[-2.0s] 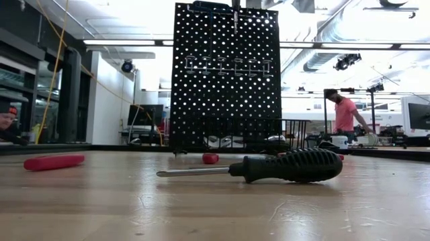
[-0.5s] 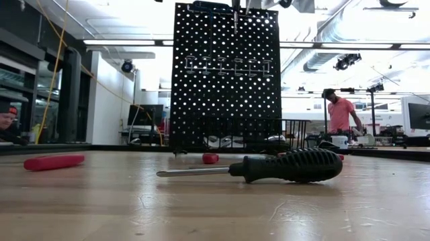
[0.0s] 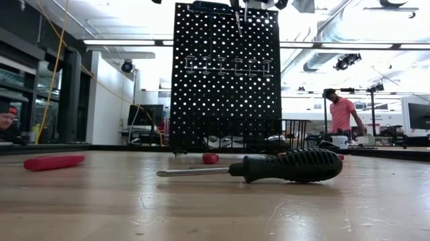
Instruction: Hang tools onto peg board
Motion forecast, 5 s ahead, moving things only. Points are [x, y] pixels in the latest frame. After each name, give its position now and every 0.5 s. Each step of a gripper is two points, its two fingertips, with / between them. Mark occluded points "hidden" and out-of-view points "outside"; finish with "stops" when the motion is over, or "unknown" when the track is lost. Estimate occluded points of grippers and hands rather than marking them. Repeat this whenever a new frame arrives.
robot's left gripper: outside outside outside outside outside [162, 25]/outside [249, 84]/[249, 59] [272, 162]/[289, 174] [273, 159]/[277, 159] outside outside
robot's right gripper: outside/[243, 1] [237, 4]/[243, 8] [237, 2]/[244, 6] outside outside outside outside outside outside outside outside

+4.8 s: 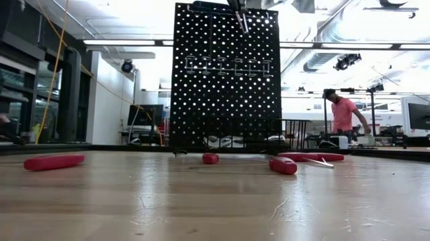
robot's left gripper: outside outside outside outside outside outside outside [225, 12]/[234, 1] [203, 15]/[214, 1] stops

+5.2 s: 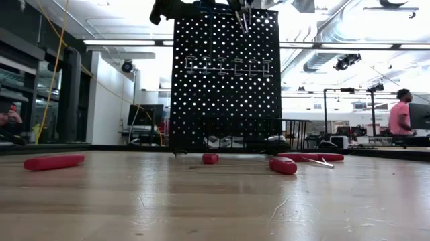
black ribbed-handle screwdriver: [250, 3] [249, 6] [247, 7] [243, 7] [243, 7] [242, 7] [242, 8] [243, 9] [245, 9] [247, 8] [250, 8]
robot's left gripper: [202, 16]/[213, 3] [202, 16]/[213, 3] [202, 16]/[213, 3] [202, 17]/[213, 5] [197, 27]/[208, 16] [196, 29]/[207, 18] [196, 29]/[207, 18] [196, 28]/[207, 17] [197, 28]/[208, 17] [179, 56]/[187, 38] [160, 79]/[166, 59]
robot's right gripper: outside outside outside outside outside [269, 14]/[269, 14] [258, 3]/[258, 3] [245, 8]/[245, 8] outside outside outside

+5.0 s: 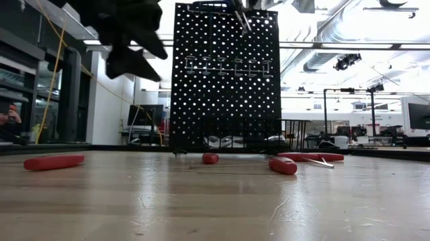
robot's left gripper: [160, 79]/[166, 59] [154, 73]/[161, 56] [153, 74]/[160, 56] [149, 68]/[151, 47] [168, 14]/outside [168, 5]/outside [168, 4]/outside [168, 5]/outside [168, 5]/outside [168, 8]/outside [167, 9]/outside
robot's right gripper: outside outside outside outside outside outside/[258, 1] outside/[259, 7] [243, 6]/[257, 15] [248, 5]/[254, 9] [249, 3]/[254, 6] outside

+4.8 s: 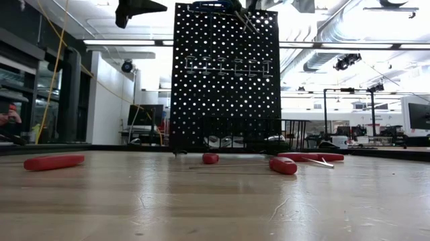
black ribbed-handle screwdriver: [251, 7] hidden [258, 1] [258, 6] [255, 11] stops
robot's left gripper: [167, 8]/outside [166, 11]/outside [166, 13]/outside [165, 13]/outside [165, 13]/outside [165, 13]/outside [165, 13]/outside [165, 13]/outside [165, 13]/outside [159, 24]/[164, 1] outside
robot's right gripper: outside/[256, 3] outside outside outside/[261, 0] [249, 6]/[254, 9] [250, 8]/[257, 12] [250, 9]/[260, 13] outside/[270, 0] outside outside outside

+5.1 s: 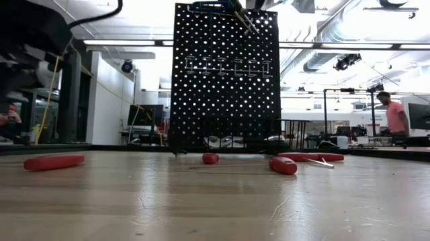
red T-handle hex key: [51, 162] [51, 162] [66, 140] [121, 60] [163, 34] [190, 19] [194, 18] [198, 16] [206, 16] [206, 13] [200, 19]
robot's left gripper: outside [48, 153]/[26, 157] [26, 182]/[25, 182] [123, 67]/[123, 67] [173, 10]/[173, 10] [193, 23]/[193, 23] [189, 25]/[189, 25] [186, 23]/[186, 23] [206, 13]/[206, 13] outside [198, 22]/[198, 22]
robot's right gripper: outside outside/[307, 2] outside/[308, 1] outside outside outside outside outside outside outside outside

